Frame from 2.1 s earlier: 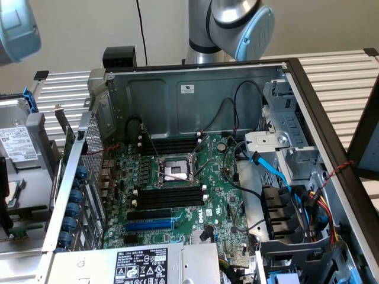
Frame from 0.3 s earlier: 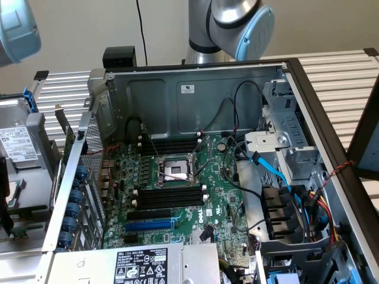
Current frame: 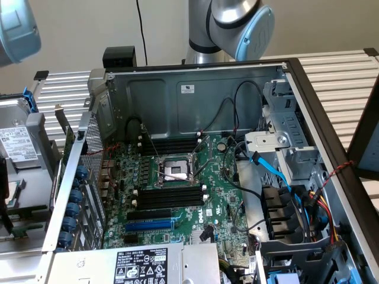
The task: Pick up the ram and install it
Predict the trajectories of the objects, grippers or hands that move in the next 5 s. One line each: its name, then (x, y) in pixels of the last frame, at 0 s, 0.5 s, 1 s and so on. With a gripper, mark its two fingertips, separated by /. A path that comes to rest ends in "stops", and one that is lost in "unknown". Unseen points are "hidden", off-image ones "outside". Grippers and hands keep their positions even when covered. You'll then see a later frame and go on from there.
green RAM stick: (5, 233) (5, 233) (5, 233) (5, 233) (5, 233) (4, 231) (1, 225) (0, 215) (0, 204) (0, 193) (0, 183)
black robot gripper: (9, 233)/(11, 227) (9, 232)/(11, 228) (9, 231)/(11, 229) (9, 231)/(11, 229) (9, 231)/(11, 229) (8, 229)/(9, 227) (3, 223)/(4, 221) outside outside outside outside

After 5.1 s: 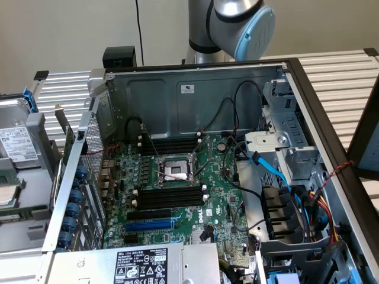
green RAM stick: (0, 180) hidden hidden hidden hidden hidden hidden hidden (0, 116) (2, 114) (5, 112)

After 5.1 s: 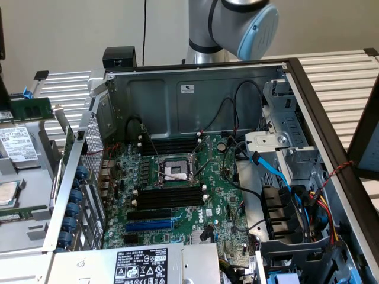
green RAM stick: (5, 112) (19, 110) (33, 108) (46, 106) (58, 104) (72, 101) (88, 99) (101, 97) (119, 94) (141, 90) (150, 88)
black robot gripper: (2, 110)/(5, 108) (16, 108)/(19, 106) (30, 106)/(33, 104) (43, 104)/(46, 102) (55, 102)/(57, 100) (69, 100)/(71, 98) (86, 97)/(88, 95) (100, 95)/(101, 93) (117, 92)/(119, 90) (140, 89)/(141, 87) (149, 87)/(150, 85)

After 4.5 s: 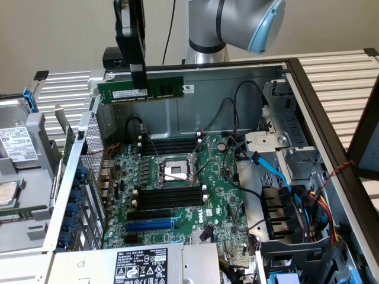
green RAM stick: (141, 90) (150, 88) (153, 88) (153, 88) (155, 92) (157, 95) (158, 99) (161, 105) (162, 111) (160, 115) (159, 120)
black robot gripper: (140, 89)/(141, 87) (149, 87)/(150, 85) (153, 86)/(153, 84) (153, 86)/(153, 84) (154, 90)/(155, 88) (156, 94)/(157, 92) (158, 98)/(158, 96) (160, 104)/(160, 102) (160, 109)/(161, 107) (159, 113)/(159, 112) (157, 118)/(158, 116)

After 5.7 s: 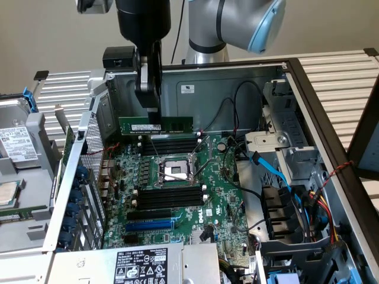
green RAM stick: (156, 126) (157, 131) (159, 136) (161, 141) (162, 145) (162, 152) (163, 160) (164, 166) (165, 171) (165, 175) (166, 179)
black robot gripper: (155, 124)/(156, 122) (156, 129)/(157, 128) (158, 134)/(158, 133) (160, 139)/(161, 138) (161, 145)/(161, 143) (162, 152)/(162, 150) (162, 160)/(163, 158) (163, 165)/(164, 163) (164, 170)/(164, 168) (164, 175)/(165, 173) (164, 179)/(165, 177)

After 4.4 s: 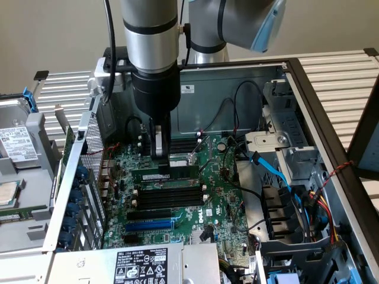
green RAM stick: (165, 175) (166, 179) (166, 181) (166, 182) (167, 184) (168, 187) (169, 188) (169, 189) stops
black robot gripper: (164, 174)/(165, 172) (164, 178)/(165, 176) (165, 180)/(165, 179) (165, 182)/(166, 180) (166, 184)/(167, 183) (168, 187)/(168, 185) (168, 188)/(169, 186) (168, 189)/(169, 187) (168, 190)/(169, 188) stops

